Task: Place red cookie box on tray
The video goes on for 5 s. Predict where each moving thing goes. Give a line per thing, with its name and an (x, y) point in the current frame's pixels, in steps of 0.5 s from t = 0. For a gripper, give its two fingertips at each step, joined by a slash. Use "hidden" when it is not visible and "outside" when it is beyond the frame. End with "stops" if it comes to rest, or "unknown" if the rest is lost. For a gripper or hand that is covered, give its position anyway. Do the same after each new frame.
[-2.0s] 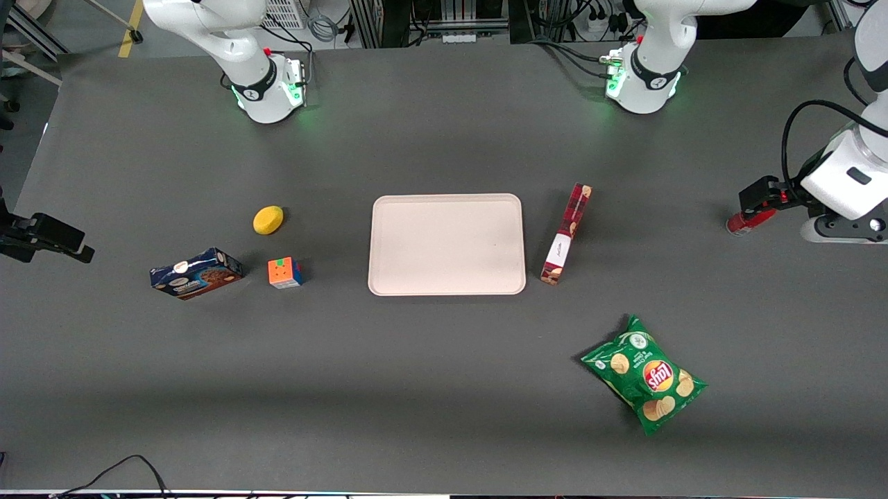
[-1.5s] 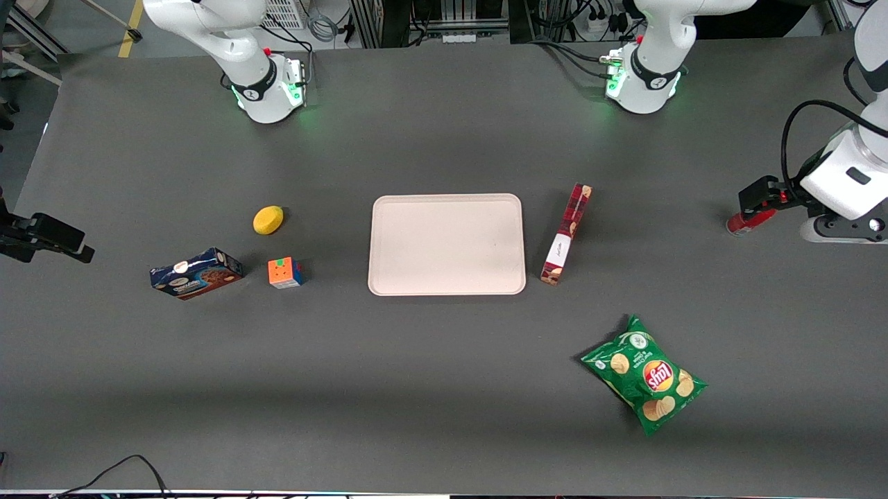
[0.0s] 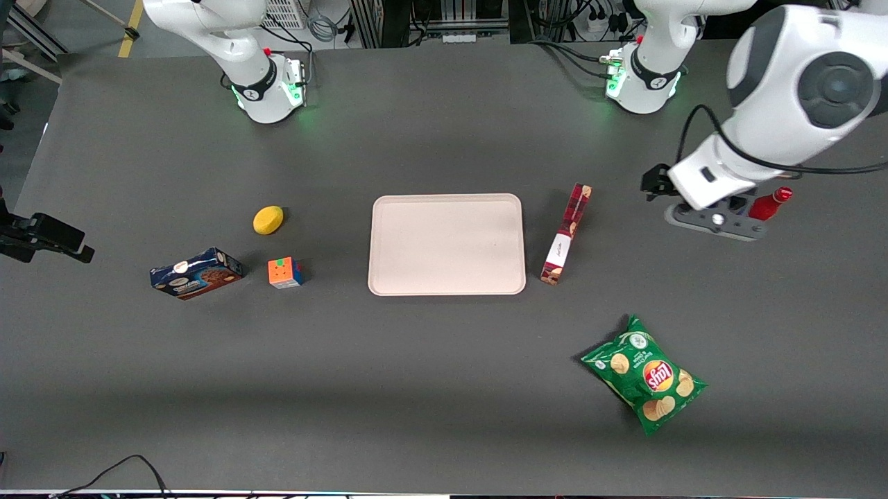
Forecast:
red cookie box: (566, 234) (566, 234) (566, 234) (566, 234) (566, 234) (566, 234) (568, 235) (583, 237) (598, 218) (560, 193) (507, 185)
gripper: (651, 196)/(701, 207) (609, 198)/(652, 213) (563, 198)/(602, 211) (553, 209)/(589, 222) (547, 214)/(581, 228) (547, 215)/(580, 230) (555, 227)/(576, 235) (576, 234)/(584, 237) (605, 214)/(616, 217) (552, 187)/(562, 187) (490, 179)/(498, 178)

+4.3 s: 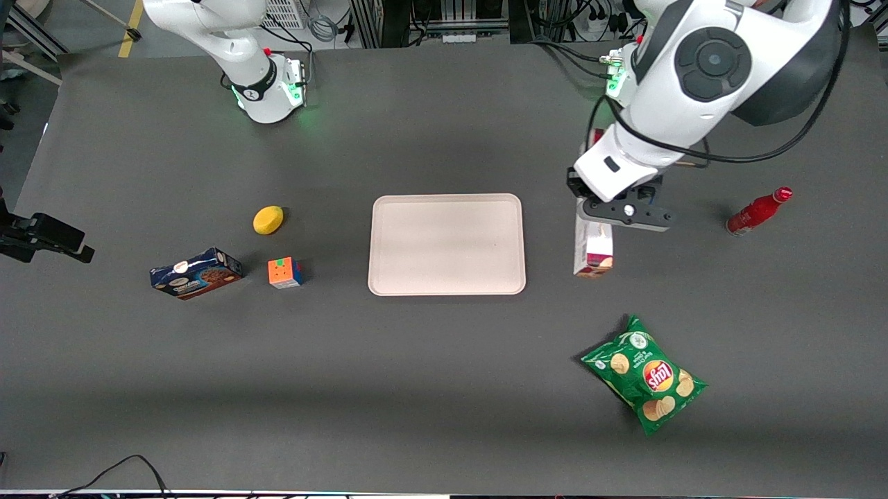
red cookie box: (594, 204) (514, 179) (498, 195) (497, 217) (502, 235) stops
gripper: (585, 201)/(595, 203) (501, 175)/(510, 174) (491, 191)/(499, 190) (491, 213)/(498, 212) (498, 236)/(505, 236) (497, 238)/(506, 238) (483, 240)/(516, 237) (492, 251)/(530, 251) (558, 235)/(607, 244) (666, 219)/(722, 225) (704, 205)/(762, 209)

